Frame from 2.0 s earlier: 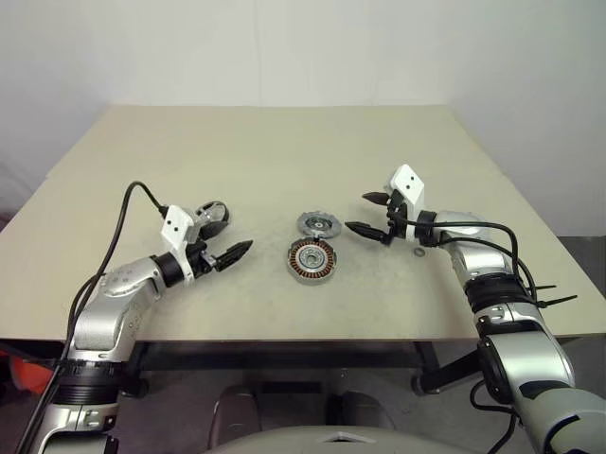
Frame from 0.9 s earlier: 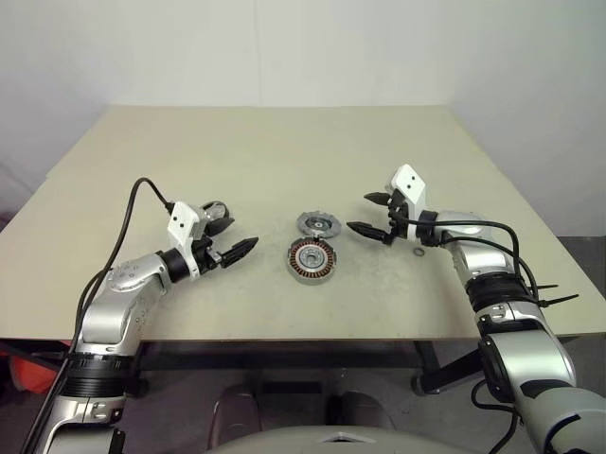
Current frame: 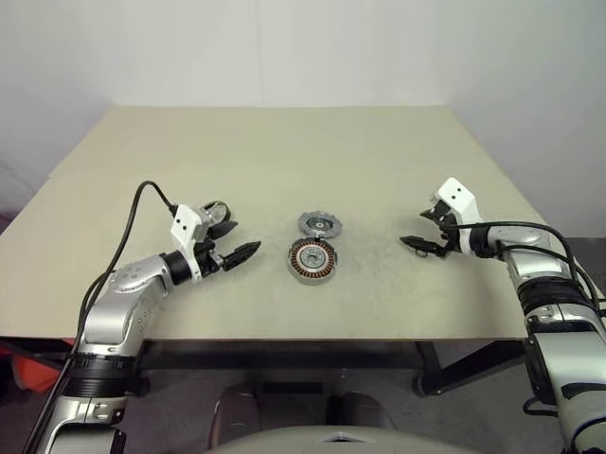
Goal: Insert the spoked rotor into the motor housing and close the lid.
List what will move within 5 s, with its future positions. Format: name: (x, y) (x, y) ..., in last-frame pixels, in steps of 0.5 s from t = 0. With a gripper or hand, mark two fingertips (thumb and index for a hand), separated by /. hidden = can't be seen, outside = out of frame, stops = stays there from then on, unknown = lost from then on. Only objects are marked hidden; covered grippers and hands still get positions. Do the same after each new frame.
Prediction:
small metal ring: (420, 253) (420, 253) (423, 253) (399, 240) (350, 233) (317, 252) (309, 255) stops
left gripper: (261, 241)/(239, 222) (260, 242)/(238, 223) (259, 242)/(237, 223) (260, 242)/(237, 223) (262, 243)/(240, 223) (267, 244)/(245, 224) (269, 257)/(249, 236) (268, 264)/(248, 241) stops
right gripper: (400, 237)/(419, 214) (412, 256)/(432, 234) (419, 253)/(424, 246) (394, 243)/(397, 236) (348, 237)/(350, 228) (315, 257)/(317, 249) (306, 260)/(308, 252) (307, 259)/(310, 250) stops
human hand: outside outside outside outside (595, 161)/(581, 163) (580, 167)/(566, 170) (541, 169)/(531, 171) (528, 169)/(518, 170) stops

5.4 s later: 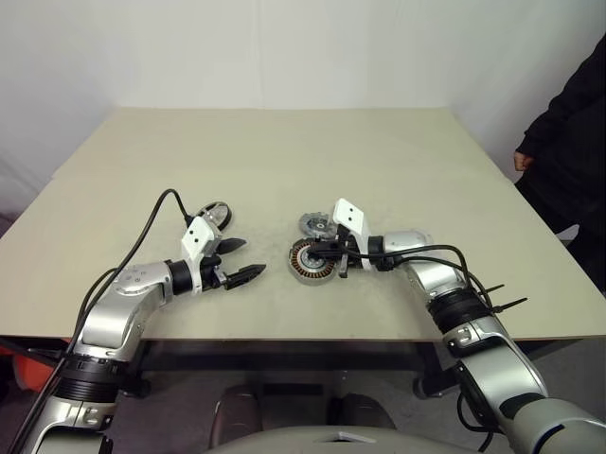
small metal ring: (312, 255) (312, 256) (312, 257) (312, 257) (312, 257) (312, 257) (318, 239) (323, 219) (326, 211) stops
motor housing with copper coils: (312, 261) (312, 261) (312, 261) (312, 261) (312, 261) (312, 261) (318, 242) (323, 223) (326, 215) stops
gray motor lid: (320, 224) (320, 224) (320, 224) (320, 224) (320, 224) (320, 224) (322, 209) (325, 194) (326, 187) stops
left gripper: (266, 265)/(246, 241) (266, 265)/(246, 241) (266, 264)/(245, 241) (265, 265)/(244, 242) (263, 265)/(242, 243) (255, 258)/(233, 240) (236, 245)/(223, 232) (216, 231)/(214, 222) (208, 226)/(211, 217) (237, 231)/(219, 218) (263, 234)/(238, 215)
right gripper: (307, 253)/(310, 248) (306, 249)/(309, 245) (306, 247)/(309, 243) (307, 258)/(310, 253) (310, 249)/(312, 244) (319, 226)/(321, 221) (321, 220)/(324, 216) (323, 216)/(326, 212) (324, 214)/(327, 210) (325, 211)/(329, 204) (329, 228)/(337, 203)
human hand: (526, 167)/(517, 170) (524, 168)/(515, 171) (521, 170)/(513, 172) (515, 167)/(508, 168) (483, 148)/(474, 156) (327, 181)/(318, 192) (314, 186)/(303, 194) (312, 189)/(298, 195) (472, 190)/(458, 194) (581, 180)/(570, 183) (596, 175)/(585, 177)

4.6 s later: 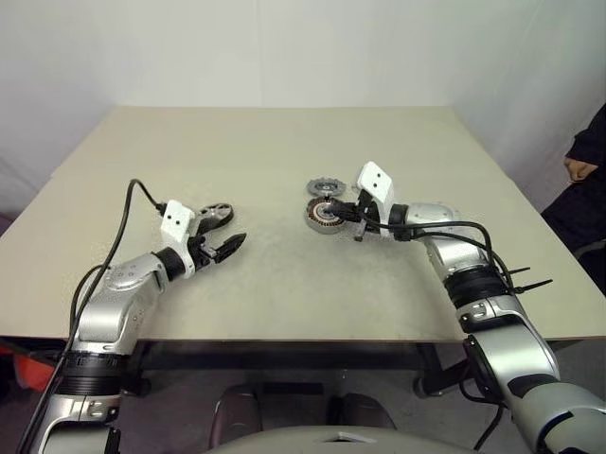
small metal ring: (326, 211) (326, 211) (326, 211) hidden hidden hidden hidden hidden (325, 220) (316, 244) (317, 245)
motor housing with copper coils: (326, 215) (326, 215) (326, 215) (324, 215) (323, 215) (322, 214) (321, 213) (322, 212) (326, 224) (316, 248) (317, 249)
gray motor lid: (326, 187) (326, 187) (326, 187) (323, 187) (321, 186) (321, 186) (318, 187) (320, 187) (320, 195) (306, 215) (307, 215)
left gripper: (246, 233)/(222, 219) (267, 235)/(242, 214) (268, 238)/(244, 218) stops
right gripper: (325, 210)/(329, 201) (329, 233)/(339, 203) (336, 226)/(333, 203) (333, 233)/(327, 209) (331, 236)/(324, 212) (330, 234)/(323, 212) (329, 228)/(323, 212) (329, 227)/(323, 211) (333, 240)/(326, 219) (328, 268)/(317, 246) (330, 274)/(314, 244)
human hand: (581, 177)/(572, 180) (599, 175)/(588, 177) (597, 169)/(586, 172) (589, 166)/(577, 169) (581, 162)/(569, 166) (579, 160)/(567, 164) (578, 159)/(565, 163) (580, 160)/(567, 164) (584, 159)/(572, 163) stops

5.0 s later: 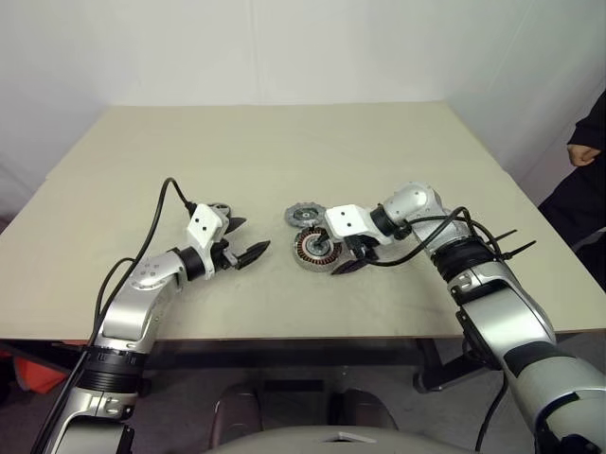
spoked rotor: (215, 217) (215, 217) (215, 217) (215, 217) (215, 217) (218, 217) (221, 216) (271, 204) (313, 216) (324, 231) (324, 242)
left gripper: (271, 240)/(247, 219) (265, 240)/(240, 221) (241, 230)/(228, 216) (217, 220)/(216, 210) (208, 216)/(209, 207) (205, 214)/(205, 208) (208, 213)/(208, 207) (255, 200)/(256, 194) (299, 209)/(301, 203) (309, 222)/(311, 217) (309, 233)/(311, 228)
right gripper: (330, 274)/(314, 244) (296, 218)/(307, 185) (309, 209)/(323, 182) (322, 201)/(339, 179) (326, 197)/(344, 176) (326, 196)/(344, 174) (334, 191)/(354, 172) (347, 193)/(367, 175) (358, 201)/(378, 182) stops
human hand: (587, 162)/(575, 166) (594, 166)/(581, 168) stops

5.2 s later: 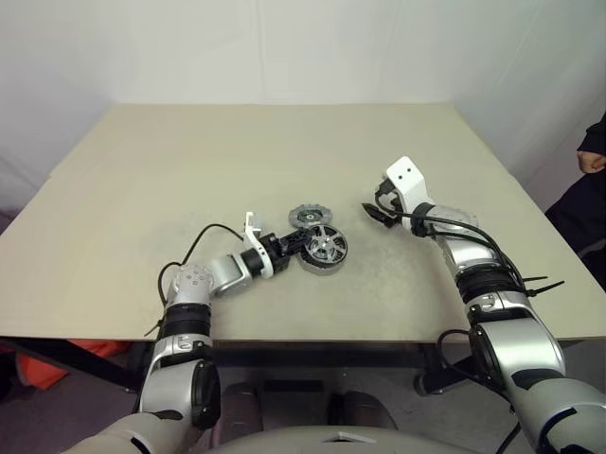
motor housing with copper coils: (322, 252) (322, 252) (323, 252) (322, 252) (316, 247) (308, 241) (300, 249) (295, 253) stops
gray motor lid: (311, 217) (311, 217) (312, 217) (313, 216) (305, 212) (295, 208) (306, 217) (315, 222) stops
spoked rotor: (324, 246) (324, 246) (324, 246) (322, 245) (317, 241) (310, 236) (300, 244) (295, 250) stops
left gripper: (310, 237)/(312, 232) (310, 237)/(312, 232) (311, 237)/(315, 229) (308, 236)/(313, 225) (302, 230)/(306, 218) (294, 226)/(298, 215) (274, 221)/(279, 209) (264, 216)/(269, 203) (262, 215)/(267, 203) (256, 215)/(261, 204) (254, 216)/(259, 205)
right gripper: (362, 203)/(383, 184) (366, 211)/(385, 189) (370, 225)/(386, 201) (365, 226)/(380, 202) (361, 228)/(375, 203) (357, 228)/(370, 204) (356, 229)/(369, 204) (339, 236)/(351, 209) (313, 245)/(323, 219) (293, 249)/(301, 228) (285, 251)/(292, 231)

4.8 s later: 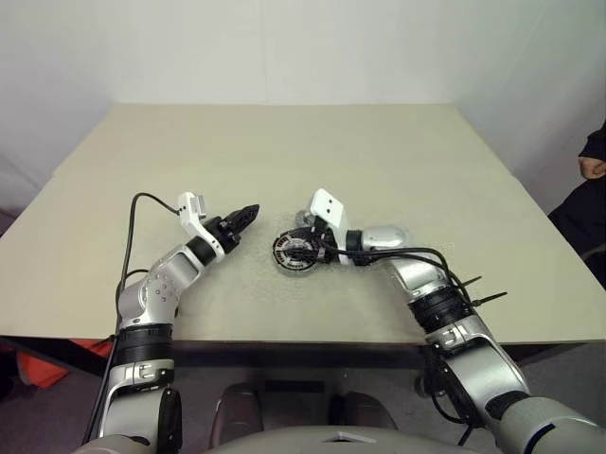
motor housing with copper coils: (295, 253) (295, 253) (295, 253) (295, 253) (295, 253) (295, 253) (322, 237) (349, 220) (355, 219) stops
gray motor lid: (315, 222) (315, 222) (315, 222) (315, 222) (315, 222) (315, 222) (327, 208) (340, 193) (339, 191) (333, 190) (332, 190)
spoked rotor: (295, 250) (295, 250) (295, 250) (295, 250) (295, 250) (295, 250) (322, 234) (349, 217) (356, 216) stops
left gripper: (255, 216)/(259, 204) (253, 216)/(258, 205) (253, 217)/(258, 205) (264, 225)/(270, 216) (266, 226)/(271, 217) (265, 226)/(271, 217) (264, 226)/(270, 216) (263, 225)/(269, 216) (268, 217)/(274, 206) (273, 221)/(279, 211) (280, 236)/(286, 226)
right gripper: (285, 252)/(292, 232) (286, 249)/(292, 230) (287, 252)/(294, 232) (321, 240)/(323, 215) (323, 257)/(319, 215) (321, 255)/(316, 212) (321, 252)/(317, 211) (320, 250)/(317, 209) (352, 236)/(344, 206) (361, 238)/(359, 203) (361, 237)/(356, 202)
human hand: (598, 175)/(586, 178) (598, 179)/(586, 182) (592, 179)/(580, 182) (568, 166)/(558, 171) (419, 161)/(407, 163) (299, 224)/(288, 228) (397, 191)/(386, 196) (511, 151)/(499, 157) (604, 178)/(597, 180) (604, 172)/(597, 175) (590, 147)/(579, 150)

